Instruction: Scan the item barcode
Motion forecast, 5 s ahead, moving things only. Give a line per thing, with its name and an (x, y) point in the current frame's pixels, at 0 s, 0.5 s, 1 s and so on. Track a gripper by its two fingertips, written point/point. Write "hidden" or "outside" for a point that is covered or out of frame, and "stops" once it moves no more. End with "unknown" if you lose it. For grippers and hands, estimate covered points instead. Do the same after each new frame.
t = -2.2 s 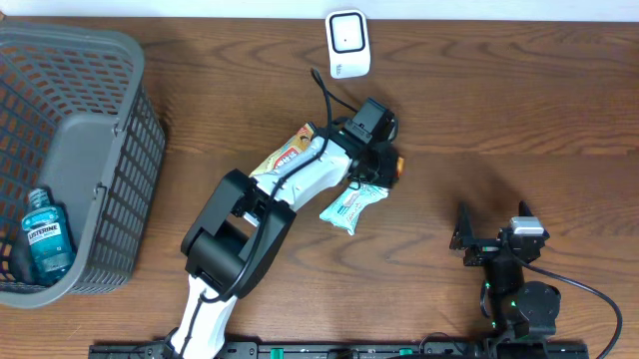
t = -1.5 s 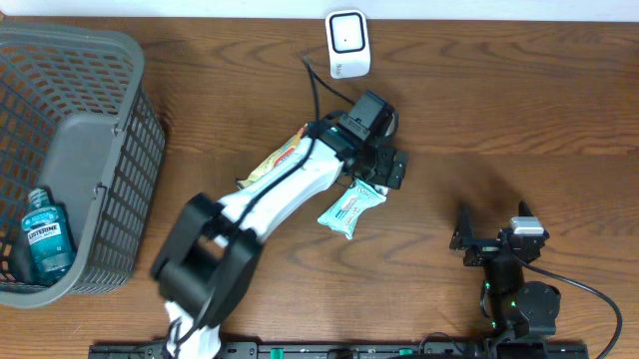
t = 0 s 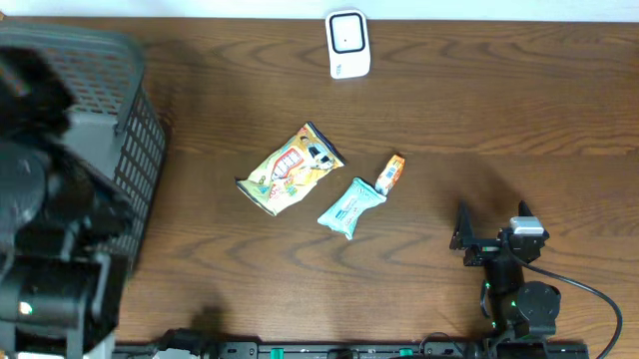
blue Listerine bottle: hidden hidden (47, 237) (47, 237) (47, 237) (47, 237) (47, 237) (50, 235) (53, 231) (58, 227) (64, 224)
robot's left gripper: outside outside outside outside outside outside/(33, 152) (6, 232)/(52, 195) (19, 246)/(62, 210) (37, 262)/(74, 225) (50, 246)/(83, 209) (50, 234)/(75, 208)

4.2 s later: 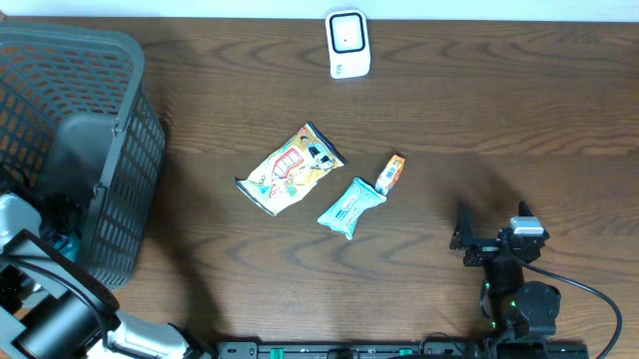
blue Listerine bottle: (55, 229) (61, 226) (67, 223) (76, 215) (94, 183) (68, 172) (42, 120) (135, 113) (247, 153) (310, 167) (374, 182)
robot's left gripper: (42, 253)/(77, 216) (49, 244)/(81, 207) (51, 233)/(76, 207) (84, 225)/(108, 201) (65, 176)/(96, 152) (21, 168)/(53, 138) outside/(7, 92) (109, 93)/(139, 88) (234, 126)/(264, 132) (330, 128)/(360, 137) (405, 154)/(432, 166)

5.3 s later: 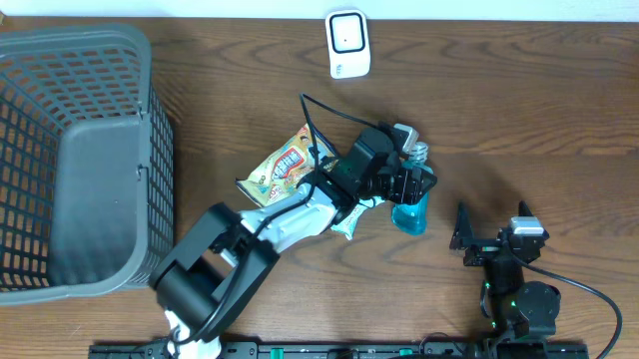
blue Listerine bottle: (412, 190) (407, 194) (402, 198) stops
robot's left gripper: (409, 169)/(435, 179) (403, 170)/(429, 179) (386, 168)/(422, 180) (367, 150)/(409, 165) (279, 81)/(346, 106) (218, 122)/(288, 138) (229, 180)/(287, 182) (223, 193)/(278, 183) (199, 235)/(249, 213) (152, 279)/(194, 236) (142, 278)/(181, 232)

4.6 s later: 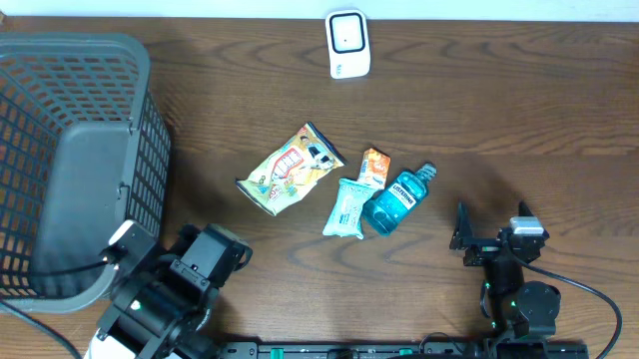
robot's left gripper: (148, 279)/(188, 235) (149, 265)/(188, 221) (195, 131)/(258, 125) (114, 83)/(196, 74) (123, 72)/(196, 84) (100, 93)/(188, 109) outside/(104, 195) (13, 263)/(136, 250) (50, 320)/(173, 313) (44, 319)/(167, 309) (58, 286)/(171, 282)

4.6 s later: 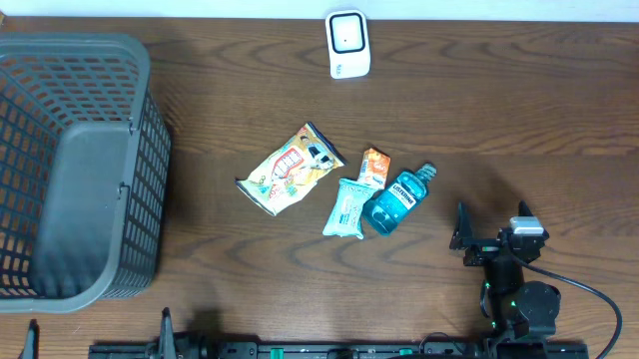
robot's left gripper: (41, 319)/(165, 308) (63, 267)/(173, 267) (104, 179)/(181, 189) (202, 189)/(260, 237) (226, 242)/(277, 299) (217, 237)/(269, 284) (185, 212)/(235, 220) (178, 218)/(221, 212) (175, 215)/(219, 208) (169, 204)/(218, 203) (175, 212)/(223, 210)
robot's right gripper: (463, 203)/(517, 204) (463, 203)/(517, 204) (463, 203)/(517, 204) (463, 203)/(517, 204) (463, 201)/(509, 206) (446, 206)/(483, 205) (441, 211)/(478, 209) (454, 205)/(498, 204) (441, 205)/(483, 205) (434, 210)/(474, 206) (433, 210)/(473, 206)

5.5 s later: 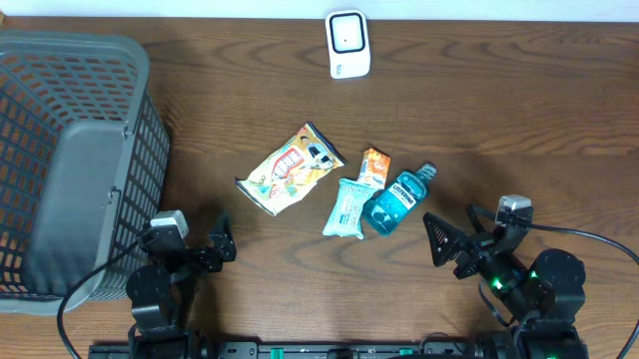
robot's right gripper: (427, 215)/(465, 208) (427, 213)/(464, 207) (424, 217)/(459, 210) (423, 218)/(458, 209) (422, 211)/(453, 209) (386, 206)/(420, 204) (355, 195)/(386, 199) (332, 216)/(359, 221) (337, 217)/(368, 226) (340, 208)/(367, 218) (343, 208)/(367, 217)

